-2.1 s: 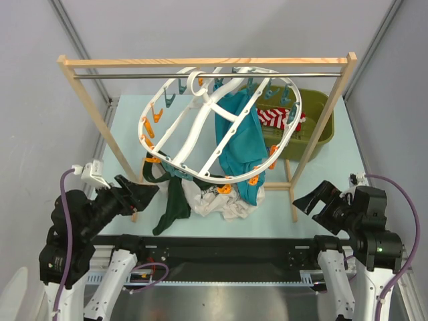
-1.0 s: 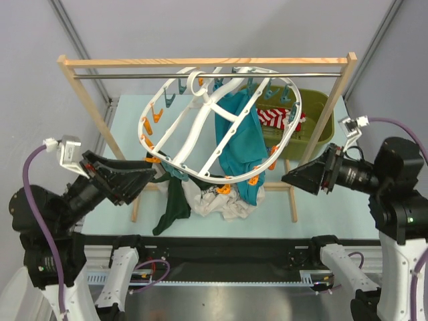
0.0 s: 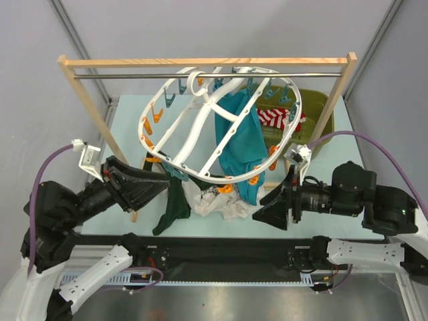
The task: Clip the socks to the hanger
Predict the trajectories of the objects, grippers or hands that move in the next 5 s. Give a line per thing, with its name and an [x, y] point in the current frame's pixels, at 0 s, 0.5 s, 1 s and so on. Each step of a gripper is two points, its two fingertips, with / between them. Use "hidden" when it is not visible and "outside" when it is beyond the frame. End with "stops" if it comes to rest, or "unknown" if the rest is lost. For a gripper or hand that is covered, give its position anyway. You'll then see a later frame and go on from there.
robot's left gripper: [167, 174]/[170, 180] [178, 185]/[179, 194] [180, 185]/[181, 194] [182, 189]/[182, 199] [188, 190]/[186, 203] [198, 198]/[193, 213] [216, 191]/[208, 211] [225, 190]/[222, 206] [222, 194]/[219, 210] [218, 185]/[216, 199] [217, 180]/[217, 190]
robot's right gripper: [251, 214]/[258, 201] [226, 220]/[238, 197] [226, 205]/[239, 183] [214, 202]/[225, 186] [222, 191]/[227, 186] [223, 197]/[226, 192] [226, 204]/[228, 199] [227, 206]/[230, 202] [227, 205]/[229, 201] [216, 206]/[218, 203] [215, 201]/[217, 198]

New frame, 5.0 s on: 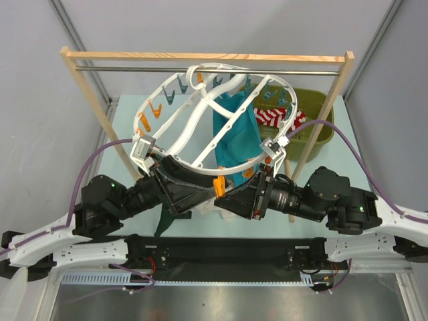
robot's left gripper: [217, 180]/[217, 190] [220, 179]/[218, 187] [223, 179]/[221, 182] [225, 177]/[224, 181] [222, 171]/[220, 174] [227, 171]/[224, 174] [228, 171]/[227, 172] [229, 174]/[228, 175] [222, 174]/[222, 175] stops
robot's right gripper: [215, 200]/[217, 198] [215, 199]/[216, 197] [215, 198]/[216, 196] [214, 196]/[215, 194] [215, 195]/[216, 193] [216, 194]/[217, 192] [217, 193]/[218, 192] [221, 200]/[230, 189] [259, 190]/[279, 187] [296, 179]/[315, 197] [348, 177]/[359, 202]

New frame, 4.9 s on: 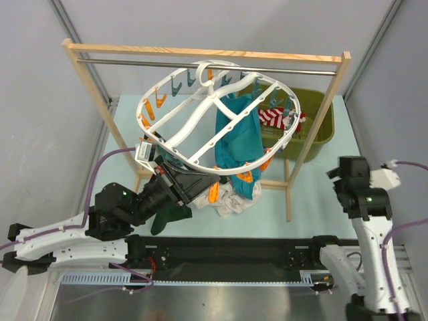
red and white striped sock: [280, 117] [280, 117] [280, 117] [280, 117] [280, 117] [280, 117] [285, 110] [294, 103] [289, 113] [287, 119] [289, 120]
robot's right gripper: [338, 177]/[352, 201] [343, 116]/[356, 137] [296, 92]/[311, 106] [287, 108]/[295, 117] [288, 106]/[293, 114] [281, 111]/[285, 117] [288, 107]/[288, 107] [301, 89]/[301, 89] [291, 113]/[292, 113] [295, 111]/[303, 121] [301, 100]/[310, 114]

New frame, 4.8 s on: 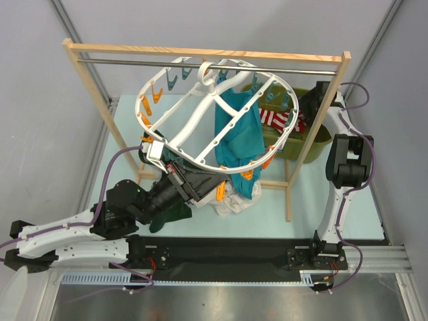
red and white striped sock: [288, 120] [290, 120] [290, 120] [290, 120] [302, 114] [347, 111] [339, 147] [312, 180] [275, 224] [243, 235] [226, 229]
white round clip hanger: [217, 114] [217, 114] [217, 114] [217, 114] [217, 113] [215, 111] [213, 109] [212, 109] [211, 109] stops
orange clip: [221, 189] [221, 189] [221, 189] [221, 189] [210, 190] [207, 190] [209, 189] [211, 188] stops
orange clip: [247, 174] [247, 174] [249, 173] [250, 173] [239, 176] [233, 177] [237, 175] [237, 175] [240, 172] stops
robot's left gripper: [224, 174]/[225, 174] [224, 174]/[225, 174] [225, 174]/[226, 174] [225, 174]/[226, 175] [216, 175]/[216, 175] [210, 174]/[211, 173] [214, 173]/[215, 173] [215, 173]/[216, 172] stops
robot's right gripper: [298, 105]/[307, 118] [306, 103]/[311, 113] [304, 108]/[310, 118] [307, 114]/[307, 115] [312, 105]/[312, 105] [362, 81]/[362, 81] [344, 123]/[344, 123] [310, 164]/[310, 164] [266, 218]/[266, 218] [239, 237]/[239, 237] [223, 219]/[223, 219]

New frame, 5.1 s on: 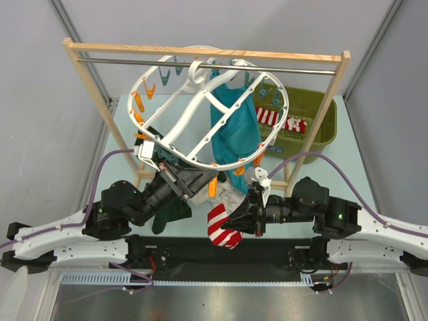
red and white striped sock: [223, 228] [220, 225] [220, 221] [220, 219] [223, 222] [219, 220] [219, 217] [219, 208] [219, 207] [222, 207] [226, 205]
robot's left gripper: [216, 170]/[217, 170] [216, 170]/[216, 170] [217, 170]/[218, 170] [218, 170]/[219, 170] [218, 170]/[219, 170] [219, 170]/[220, 170] [219, 170]/[220, 170] [219, 170]/[219, 169] [218, 170]/[219, 169] [216, 171]/[219, 168] [205, 174]/[206, 171]
robot's right gripper: [221, 224]/[221, 224] [218, 222]/[218, 222] [218, 216]/[218, 216] [218, 213]/[218, 213] [222, 217]/[222, 217] [217, 216]/[217, 216] [217, 213]/[217, 213] [221, 200]/[221, 200] [217, 203]/[217, 203] [215, 201]/[215, 201] [219, 200]/[219, 199]

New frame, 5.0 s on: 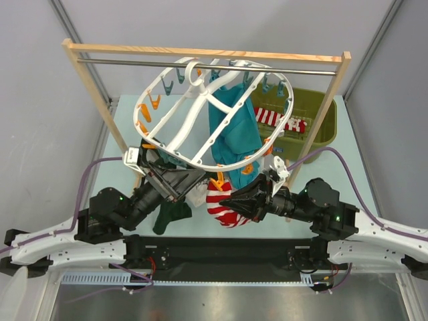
red and white striped sock: [226, 205] [214, 195] [215, 195] [219, 199] [220, 192] [222, 193] [223, 194] [221, 193] [225, 192] [198, 191] [202, 174]
orange clip: [218, 181] [212, 177] [213, 177] [216, 177] [217, 177] [217, 177] [217, 176] [218, 176] [218, 174] [195, 174] [196, 170]
orange clip: [247, 169] [240, 165] [241, 166] [245, 168] [244, 170] [244, 170] [244, 170] [245, 169] [246, 172] [224, 185] [217, 188]
robot's left gripper: [204, 174]/[205, 171] [190, 175]/[189, 174] [156, 173]/[151, 180] [183, 159]/[184, 179] [237, 156]/[245, 176] [230, 167]/[235, 183] [230, 175]/[235, 191] [231, 177]/[235, 193] [237, 185]/[241, 197] [214, 181]/[217, 191] [210, 177]/[213, 185]
robot's right gripper: [219, 200]/[220, 199] [209, 207]/[214, 189] [207, 194]/[219, 175] [241, 191]/[252, 175] [257, 175]/[268, 160] [240, 189]/[252, 163] [237, 178]/[241, 170] [240, 174]/[241, 173] [241, 180]/[242, 178] [220, 198]/[220, 196] [213, 202]/[214, 200]

